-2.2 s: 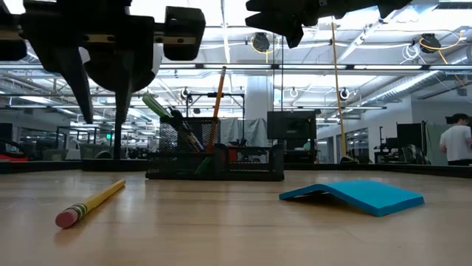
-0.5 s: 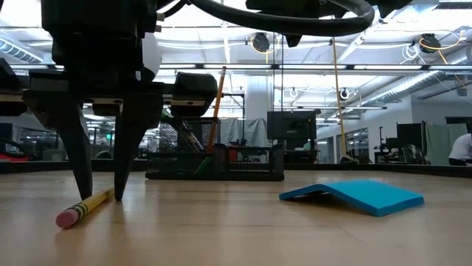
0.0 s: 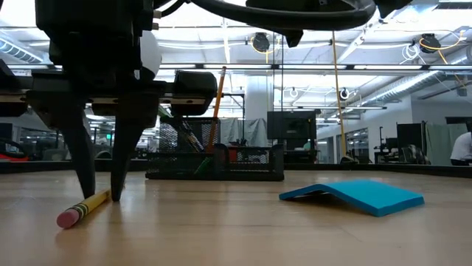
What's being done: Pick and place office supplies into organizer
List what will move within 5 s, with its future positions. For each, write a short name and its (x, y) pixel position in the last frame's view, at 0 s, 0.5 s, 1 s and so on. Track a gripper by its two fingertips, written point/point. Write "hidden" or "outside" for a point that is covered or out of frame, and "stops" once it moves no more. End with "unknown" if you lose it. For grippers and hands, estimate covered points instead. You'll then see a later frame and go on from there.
yellow pencil: (91, 202) (99, 205) (107, 192) (115, 178) (122, 177) (140, 126) (166, 69) (193, 31) (211, 31) (192, 11) (192, 27)
robot's left gripper: (117, 214)/(102, 216) (110, 214)/(109, 214) (109, 210)/(109, 210) (120, 174)/(120, 174) (123, 174)/(123, 174) (133, 142)/(133, 143) (178, 47)/(178, 47) (215, 19)/(215, 19) (231, 14)/(231, 14) outside (187, 25)/(187, 25)

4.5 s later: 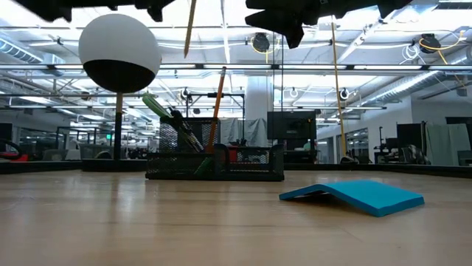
yellow pencil: (192, 11) (192, 27) (192, 43) (199, 65) (203, 85) (205, 88) (206, 86) (206, 88) (208, 102) (205, 122) (204, 126)
orange pencil: (216, 112) (216, 112) (216, 112) (216, 112) (216, 112) (216, 112) (216, 112) (216, 112) (216, 112) (208, 123) (206, 127)
robot's left gripper: outside (187, 25)/(187, 25) (197, 40)/(197, 40) (205, 60)/(205, 60) (211, 84)/(211, 84) (211, 85)/(211, 85) (214, 81)/(214, 81) (214, 83)/(214, 82) (214, 87)/(214, 86) (214, 84)/(214, 78) (209, 58)/(205, 50)

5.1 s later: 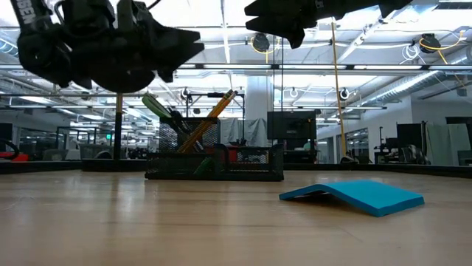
blue sticky note pad: (355, 197) (355, 197) (355, 197) (355, 197) (355, 197) (355, 197) (355, 197) (355, 197) (355, 197) (352, 195) (337, 185)
robot's left gripper: (206, 54)/(202, 45) (183, 26)/(178, 20) outside outside (157, 7)/(156, 3) stops
robot's right gripper: (244, 13)/(246, 25) (244, 10)/(246, 22) outside outside (298, 6)/(286, 19) (354, 68)/(330, 80) (361, 79)/(335, 90) (374, 64)/(320, 89) (382, 123)/(314, 133) (399, 208)/(325, 195) (389, 205)/(335, 197)

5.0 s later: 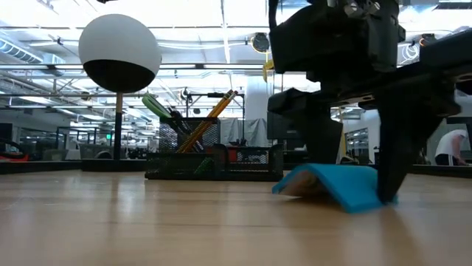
blue sticky note pad: (337, 185) (318, 175) (300, 108) (273, 100) (245, 92) (252, 112) (253, 117) (252, 117) (256, 132) (263, 152) (267, 153)
robot's right gripper: (389, 205)/(335, 197) (350, 192)/(347, 192) (308, 117)/(306, 117) (269, 96)/(268, 96) (250, 100)/(250, 101) (261, 121)/(261, 122) (259, 123)/(259, 123) (259, 123)/(261, 124) stops

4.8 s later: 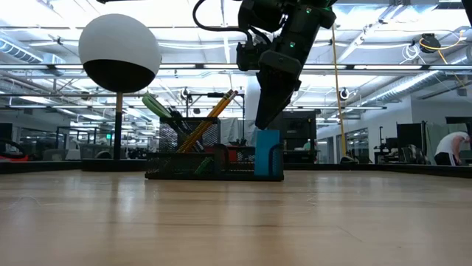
yellow pencil: (204, 126) (204, 126) (204, 126) (204, 126) (204, 126) (204, 126) (204, 126) (204, 126) (204, 126) (222, 128) (223, 128)
blue sticky note pad: (267, 153) (267, 153) (267, 153) (265, 153) (244, 145) (237, 147) (241, 151) (248, 155) (251, 161) (275, 163) (277, 163)
black mesh desk organizer: (211, 155) (211, 155) (211, 155) (211, 155) (211, 155) (211, 155) (211, 155) (211, 155) (211, 155) (235, 155) (236, 155)
orange pencil: (206, 127) (206, 127) (206, 127) (206, 127) (206, 127) (206, 127) (206, 127) (206, 127) (206, 127) (224, 129) (225, 129)
robot's right gripper: (259, 122)/(263, 126) (258, 119)/(264, 126) (271, 134)/(276, 136) (264, 132)/(265, 133) (254, 128)/(254, 128) (235, 122)/(235, 122) (244, 129)/(244, 129) (262, 143)/(262, 143) (263, 144)/(269, 149) (272, 140)/(282, 148) (266, 109)/(275, 116)

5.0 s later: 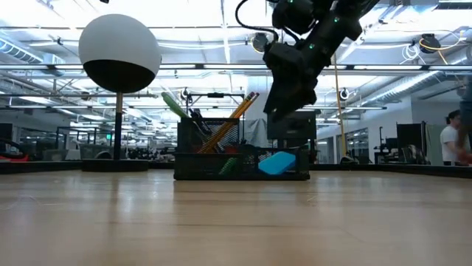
robot's left gripper: (155, 4)/outside (155, 3)/outside (152, 2)/outside outside (160, 7)/(157, 0) (167, 38)/(165, 32) (153, 34)/(151, 27) (128, 21)/(123, 13) (117, 19)/(110, 10) (115, 15)/(108, 6) (115, 14)/(108, 5)
robot's right gripper: (266, 109)/(275, 116) (240, 82)/(248, 94) (240, 74)/(247, 88) (268, 35)/(270, 51) outside/(299, 6) outside outside outside outside outside outside

